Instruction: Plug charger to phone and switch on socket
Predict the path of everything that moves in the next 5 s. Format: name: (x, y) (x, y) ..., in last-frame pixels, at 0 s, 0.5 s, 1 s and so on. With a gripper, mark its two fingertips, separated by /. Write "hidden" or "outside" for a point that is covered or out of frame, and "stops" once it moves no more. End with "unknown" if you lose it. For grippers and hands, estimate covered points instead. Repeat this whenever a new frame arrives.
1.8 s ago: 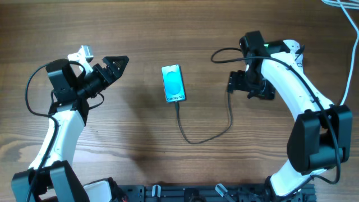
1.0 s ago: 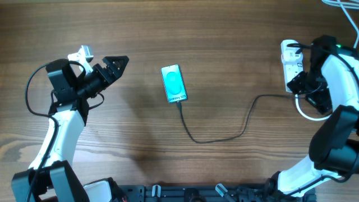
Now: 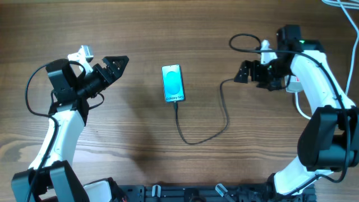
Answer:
robot's right gripper: (235, 79)/(257, 84) (252, 58)/(278, 65) (311, 56)/(335, 77) (318, 71)/(337, 93) (305, 71)/(322, 91) (303, 67)/(319, 87) (304, 66)/(320, 86) (304, 64)/(319, 84) (303, 66)/(318, 86) stops

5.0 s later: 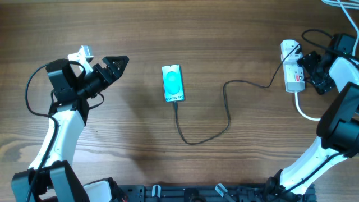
robot's right gripper: (301, 66)/(316, 86) (301, 66)/(316, 87) (301, 67)/(316, 87) (300, 65)/(315, 84) (298, 66)/(314, 85) (291, 77)/(312, 94) (305, 59)/(325, 75) (311, 49)/(331, 64) (311, 49)/(331, 64) (311, 49)/(331, 64) (340, 21)/outside

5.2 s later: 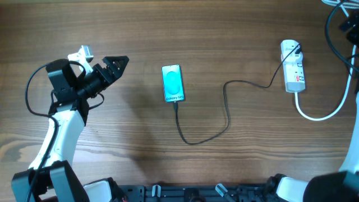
robot's right gripper: (358, 8)/outside (351, 17)/outside (280, 60)/(307, 71) (263, 95)/(288, 104) (259, 107)/(284, 115) (247, 113)/(271, 113) (246, 116)/(271, 114) (247, 119)/(272, 118) (256, 106)/(285, 103) (259, 104)/(290, 100) (259, 104)/(290, 100)

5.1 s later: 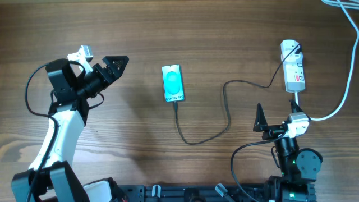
robot's left gripper: (115, 68)/(127, 58) (115, 68)/(127, 58) (115, 70)/(127, 59) (101, 83)/(120, 73) (106, 107)/(130, 106) (111, 122)/(134, 121) (105, 118)/(130, 116) (101, 109)/(129, 109) (97, 107)/(127, 107) stops

